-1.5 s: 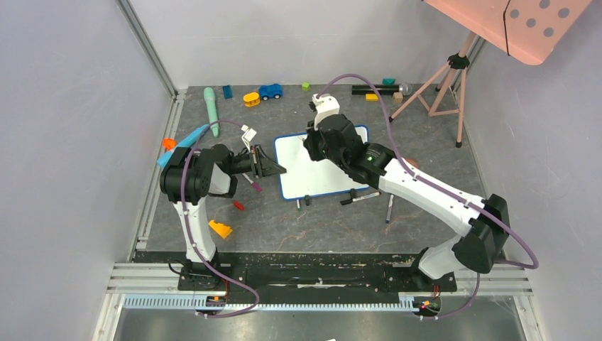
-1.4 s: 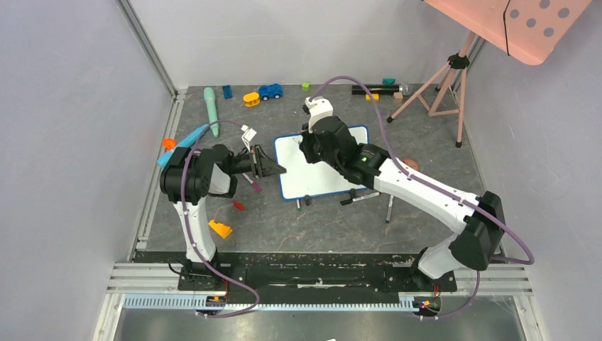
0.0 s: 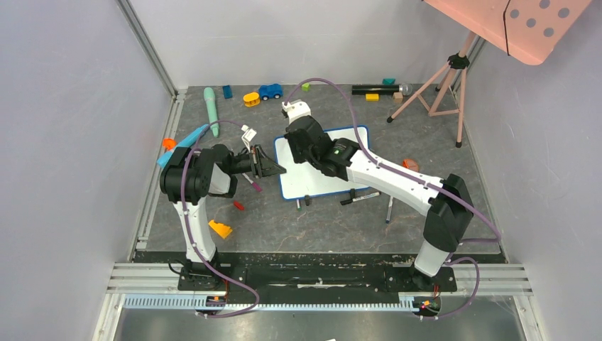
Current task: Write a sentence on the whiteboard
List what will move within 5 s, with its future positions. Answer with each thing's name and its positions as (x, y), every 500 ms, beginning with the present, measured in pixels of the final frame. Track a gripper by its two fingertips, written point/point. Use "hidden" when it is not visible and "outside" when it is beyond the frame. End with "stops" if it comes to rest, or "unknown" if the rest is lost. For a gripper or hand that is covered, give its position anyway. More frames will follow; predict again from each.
robot's right gripper: (294, 147)/(296, 146) (295, 146)/(296, 145) (294, 145)/(295, 144) (291, 147)/(293, 146) (291, 149)/(292, 148) (294, 150)/(296, 149) (298, 152)/(299, 152) (296, 156)/(297, 155) (293, 159)/(295, 158) (300, 147)/(301, 147) (301, 152)/(302, 151)

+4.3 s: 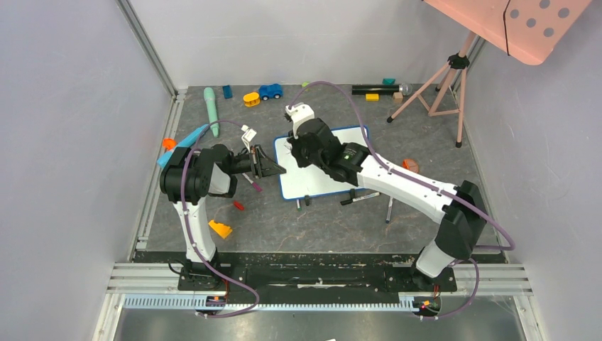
robot's right gripper: (295, 150)/(296, 149) (301, 149)/(303, 149) (301, 152)/(302, 151) (300, 150)/(302, 150) (303, 150)/(304, 150) (306, 147)/(308, 147) (306, 144)/(307, 144) (302, 144)/(303, 144) (302, 144)/(303, 144) (306, 154)/(308, 154) (307, 154)/(308, 153)

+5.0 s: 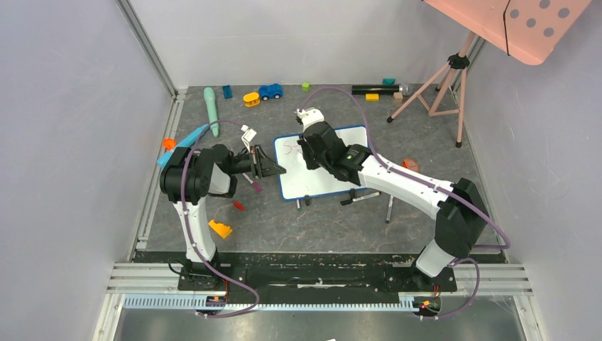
red-ink marker: (308, 153) (309, 151) (312, 147) (312, 148) (312, 148) (313, 146) (315, 148) (316, 151) (316, 147) stops
robot's right gripper: (307, 154)/(308, 153) (308, 152)/(309, 151) (309, 146)/(311, 146) (309, 149)/(310, 149) (309, 150)/(311, 149) (311, 148)/(313, 147) (313, 153)/(314, 152) (313, 155)/(314, 154) (313, 150)/(315, 149) (314, 148)/(316, 147) (316, 145)/(318, 144)

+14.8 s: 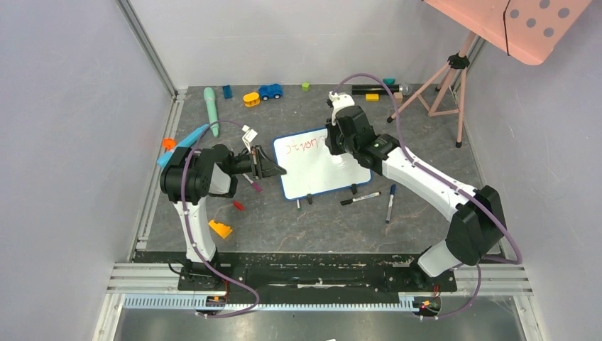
red-ink marker: (332, 140) (330, 142) (332, 143) (334, 143) (335, 140) (338, 147) (334, 151) (337, 146) (343, 149) (353, 152) (350, 148)
robot's right gripper: (329, 141)/(330, 140) (327, 144)/(328, 143) (329, 145)/(330, 145) (332, 145)/(333, 144) (331, 140)/(333, 140) (334, 149)/(336, 149) (330, 154)/(332, 154) (333, 144)/(334, 144) (341, 148)/(343, 148) (352, 152)/(353, 151) (347, 148)/(349, 147)

